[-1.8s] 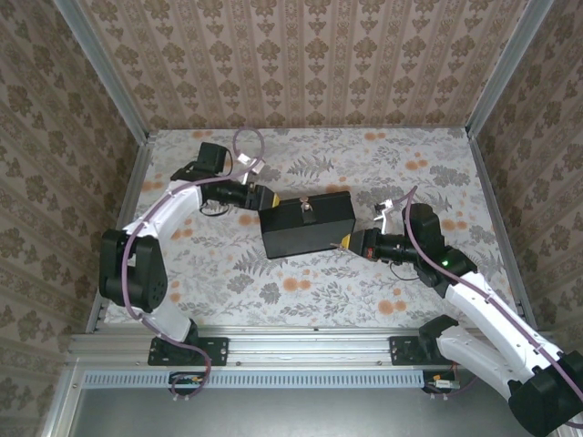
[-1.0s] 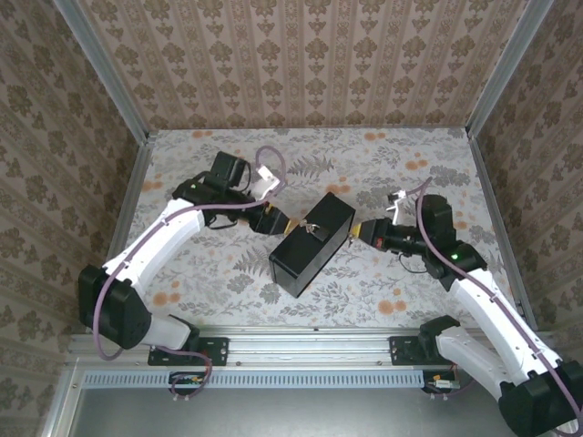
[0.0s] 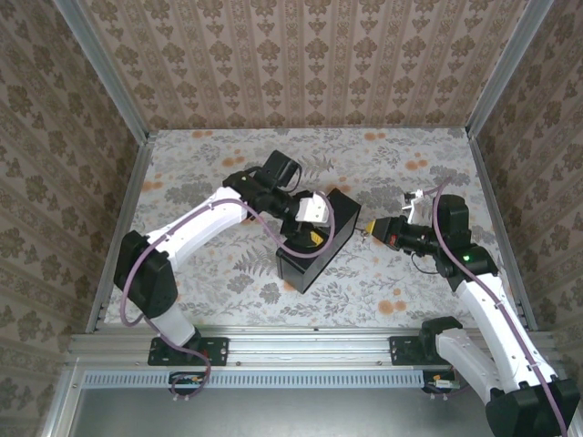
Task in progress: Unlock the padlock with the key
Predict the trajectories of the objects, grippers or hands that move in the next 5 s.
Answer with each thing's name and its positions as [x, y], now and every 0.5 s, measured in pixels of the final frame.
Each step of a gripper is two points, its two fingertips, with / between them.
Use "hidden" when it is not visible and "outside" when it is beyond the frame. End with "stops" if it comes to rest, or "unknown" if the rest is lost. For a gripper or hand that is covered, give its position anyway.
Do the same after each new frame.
black padlock with silver shackle: [323, 229] [324, 229] [324, 229] [326, 226] [321, 225] [319, 224] [319, 224] [318, 223] stops
small silver keys on a ring: [363, 232] [362, 234] [362, 237] [362, 237] [352, 231] [347, 229] [343, 229] [339, 229] [338, 229] [336, 228] [332, 227]
robot's left gripper: [327, 218]/[321, 240] [331, 218]/[325, 240] [333, 219]/[327, 239] [335, 223]/[331, 235] [326, 225]/[324, 234] [324, 222]/[323, 230] stops
robot's right gripper: [367, 227]/[367, 227] [367, 229]/[367, 229] [366, 232]/[366, 232] [366, 233]/[366, 233] [354, 225]/[354, 225] [346, 223]/[346, 224] [344, 222]/[344, 222] [341, 223]/[341, 224] [340, 223]/[341, 223] [337, 222]/[337, 222] [334, 221]/[334, 221]

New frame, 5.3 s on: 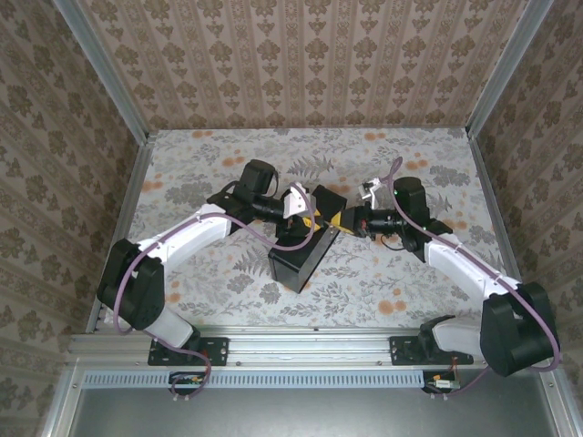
robot's right gripper: [331, 222]/[331, 222] [329, 219]/[329, 219] [329, 217]/[329, 217] [332, 217]/[332, 217] [339, 212]/[340, 212] [338, 215]/[338, 215] [331, 220]/[331, 220] stops

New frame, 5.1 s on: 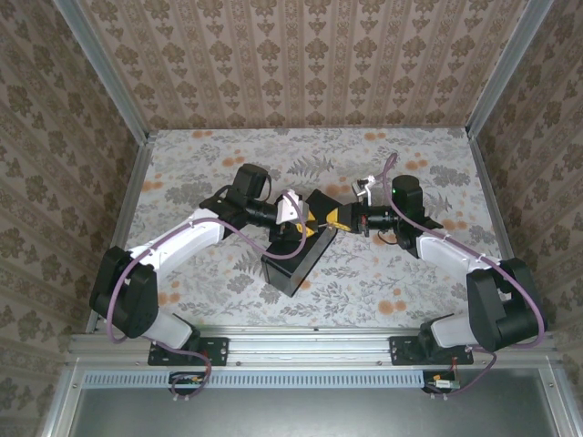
small silver keys on a ring: [326, 227] [325, 226] [324, 224] [322, 224] [319, 225] [316, 227] stops
robot's left gripper: [313, 223]/[312, 231] [313, 223]/[312, 231] [314, 220]/[314, 228] [315, 218]/[315, 227] [309, 221]/[308, 229] [305, 225]/[304, 233] stops
robot's right gripper: [327, 218]/[327, 218] [324, 218]/[324, 218] [323, 217]/[323, 217] [319, 214]/[320, 216] [342, 210]/[345, 212] [327, 232]/[330, 222] [316, 228]/[320, 216] [314, 231]/[318, 218] [311, 235]/[314, 226] [314, 236]/[318, 223] [320, 236]/[323, 225]

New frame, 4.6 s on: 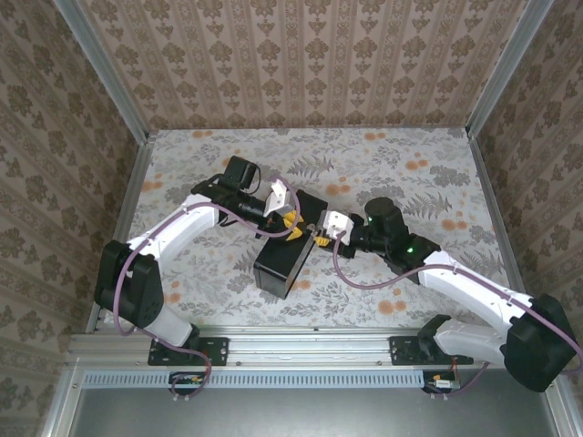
robot's left gripper: [301, 224]/[300, 232] [301, 225]/[300, 232] [301, 225]/[300, 232] [302, 225]/[301, 232] [302, 225]/[301, 232] [302, 225]/[301, 232] [302, 224]/[301, 231] [304, 223]/[303, 231] [305, 207]/[304, 224] [282, 186]/[289, 199] [263, 211]/[273, 221]
robot's right gripper: [316, 237]/[319, 225] [318, 233]/[321, 222] [314, 229]/[317, 218] [310, 233]/[313, 223] [311, 230]/[312, 225] [309, 230]/[311, 225] [310, 226]/[310, 226] [311, 225]/[311, 225] [312, 230]/[313, 229] [311, 225]/[316, 215] [303, 228]/[306, 214]

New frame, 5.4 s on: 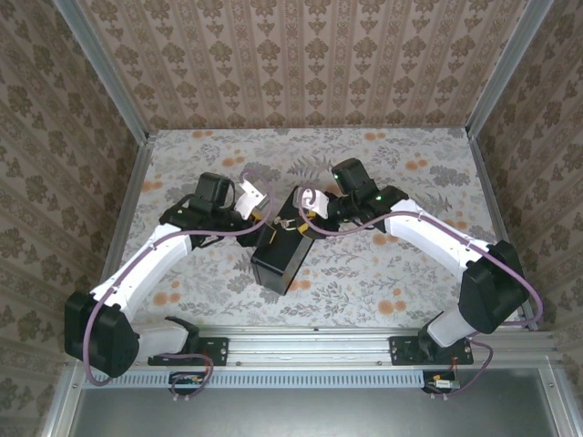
black metal lockbox: [288, 239] [286, 241] [286, 240] [287, 228] [286, 221] [287, 221] [290, 219] [291, 213] [296, 209] [306, 205] [320, 198]
black padlock with silver shackle: [295, 223] [293, 226] [293, 225] [292, 215] [290, 209] [290, 209] [292, 206] [293, 201] [295, 199] [305, 197] [320, 192]
small silver keys on a ring: [309, 223] [306, 227] [308, 228] [305, 222] [299, 218] [297, 218] [300, 215] [300, 212] [299, 210] [308, 208] [323, 202]
robot's left gripper: [265, 223]/[275, 233] [266, 223]/[275, 232] [271, 222]/[280, 231] [270, 212]/[280, 217] [271, 212]/[277, 214] [282, 215]/[286, 216] [262, 206]/[271, 208] [274, 212]/[281, 214] [278, 212]/[284, 213] [283, 213]/[287, 214] [284, 223]/[288, 224]
robot's right gripper: [300, 230]/[301, 216] [300, 228]/[301, 219] [299, 226]/[304, 222] [295, 210]/[300, 214] [295, 204]/[300, 209] [294, 203]/[298, 209] [299, 199]/[302, 205] [297, 193]/[300, 199] [289, 191]/[292, 197] [295, 193]/[297, 199] [309, 180]/[313, 186]

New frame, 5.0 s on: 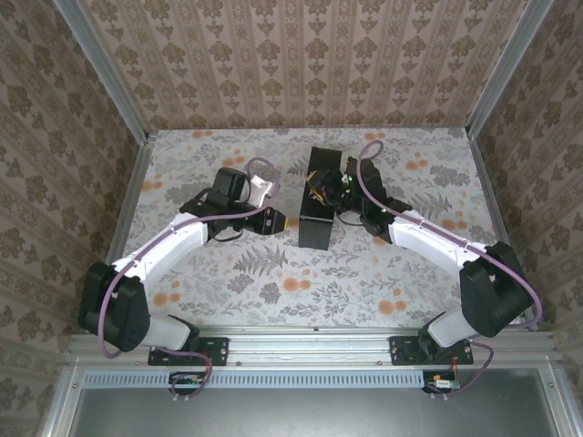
black metal lockbox: [320, 198] [322, 204] [322, 204] [324, 204] [325, 205] [326, 205] stops
black padlock with silver shackle: [320, 192] [317, 193] [304, 188] [305, 188] [306, 189] stops
small silver keys on a ring: [323, 202] [319, 206] [292, 201] [294, 202] [296, 204] stops
robot's left gripper: [284, 223]/[288, 224] [283, 204]/[287, 205] [290, 193]/[297, 193] [288, 183]/[297, 183] [297, 188]/[306, 194] [301, 192]/[305, 195] [307, 194]/[309, 196] [309, 193]/[311, 195] [306, 195]/[317, 206] [276, 176]/[284, 170] [310, 198]/[311, 183]
robot's right gripper: [309, 180]/[313, 186] [307, 186]/[318, 194] [315, 184]/[328, 189] [326, 188]/[340, 192] [330, 185]/[343, 189] [330, 186]/[343, 189] [340, 196]/[352, 198] stops

